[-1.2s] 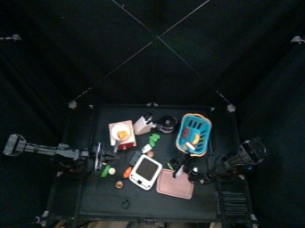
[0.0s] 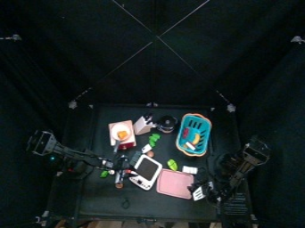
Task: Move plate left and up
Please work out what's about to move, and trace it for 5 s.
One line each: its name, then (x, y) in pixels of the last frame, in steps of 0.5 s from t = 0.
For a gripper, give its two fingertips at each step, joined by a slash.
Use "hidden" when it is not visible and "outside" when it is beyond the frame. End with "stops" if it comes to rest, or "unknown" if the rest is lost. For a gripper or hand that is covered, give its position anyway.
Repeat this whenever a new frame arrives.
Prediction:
orange toy carrot: (127, 172) (127, 172) (127, 172) (127, 172) (127, 172) (127, 172) (127, 172) (126, 173) (122, 173) (119, 173) (117, 173)
robot's left gripper: (138, 171)/(136, 179) (139, 177)/(136, 186) (134, 178)/(132, 187) (134, 178)/(132, 186) (135, 176)/(133, 184) (136, 172)/(134, 179) (133, 171)/(133, 174) (133, 166)/(133, 169) (134, 167)/(134, 170) stops
robot's right gripper: (188, 189)/(194, 185) (182, 186)/(188, 181) (173, 179)/(179, 174) (174, 178)/(180, 173) (175, 174)/(181, 170) (167, 175)/(172, 169) (164, 172)/(166, 169) (165, 169)/(166, 167) (164, 166)/(166, 165) (164, 167)/(166, 166) (162, 169)/(163, 168)

